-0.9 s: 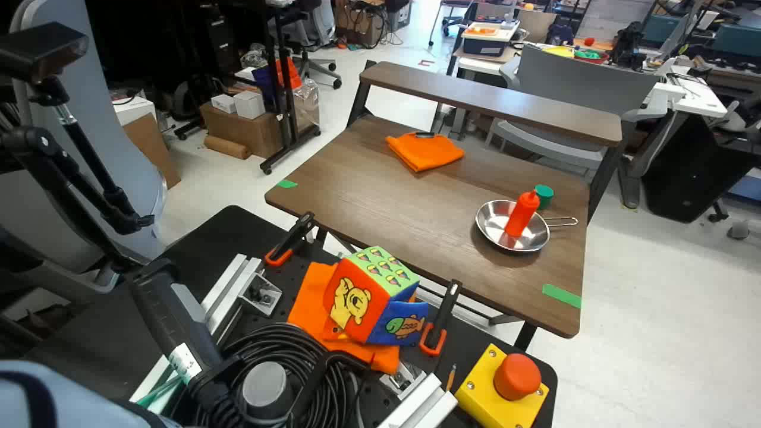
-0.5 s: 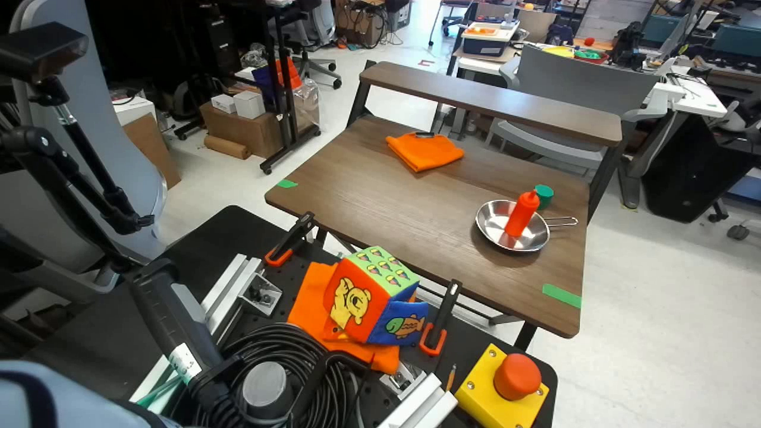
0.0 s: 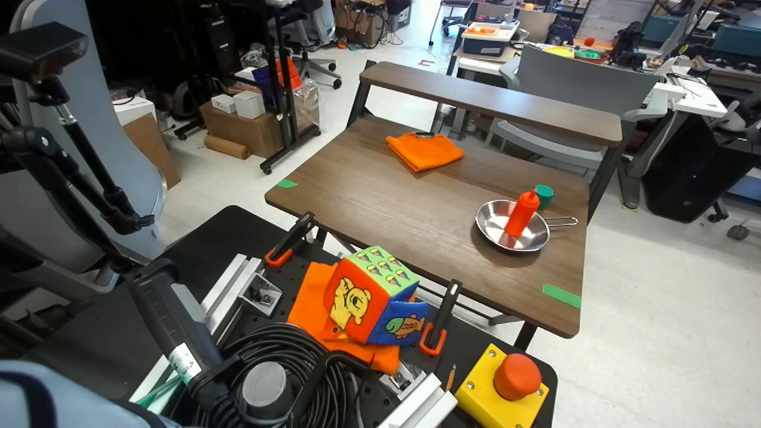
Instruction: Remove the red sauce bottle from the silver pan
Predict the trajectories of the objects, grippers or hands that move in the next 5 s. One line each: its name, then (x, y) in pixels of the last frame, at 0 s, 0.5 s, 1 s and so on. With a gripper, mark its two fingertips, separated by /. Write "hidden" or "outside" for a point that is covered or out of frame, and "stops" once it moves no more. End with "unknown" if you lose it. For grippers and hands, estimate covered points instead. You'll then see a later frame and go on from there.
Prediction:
red sauce bottle: (522, 214) (522, 214) (522, 214) (522, 214) (522, 214) (523, 214) (525, 213) (528, 207) (495, 164) (446, 142) (413, 178)
gripper: (400, 9)/(319, 9) (548, 13)/(452, 15) (614, 101)/(528, 87) (587, 158)/(521, 139) (576, 189)/(519, 171) (564, 206)/(512, 189) (546, 214)/(511, 202) (543, 207)/(523, 200) (534, 139)/(512, 134) (454, 138)/(434, 135) (423, 174)/(404, 170)

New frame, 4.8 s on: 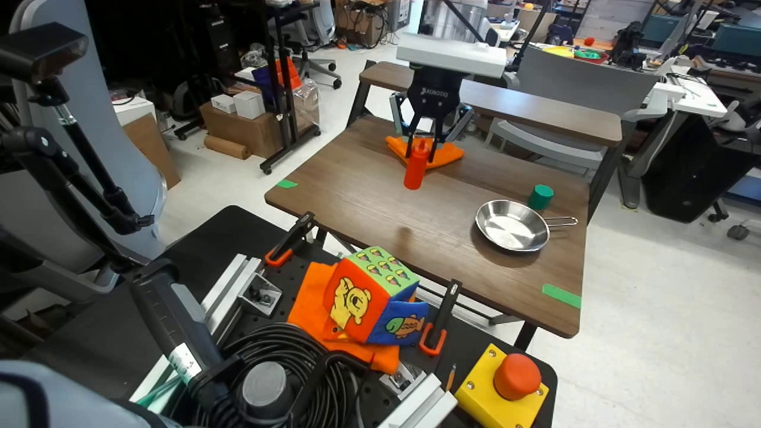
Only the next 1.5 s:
red sauce bottle: (416, 165) (407, 196) (408, 203) (409, 207)
gripper: (430, 161)/(410, 157) (419, 192)/(400, 188) (424, 203)/(399, 197) (448, 182)/(400, 170)

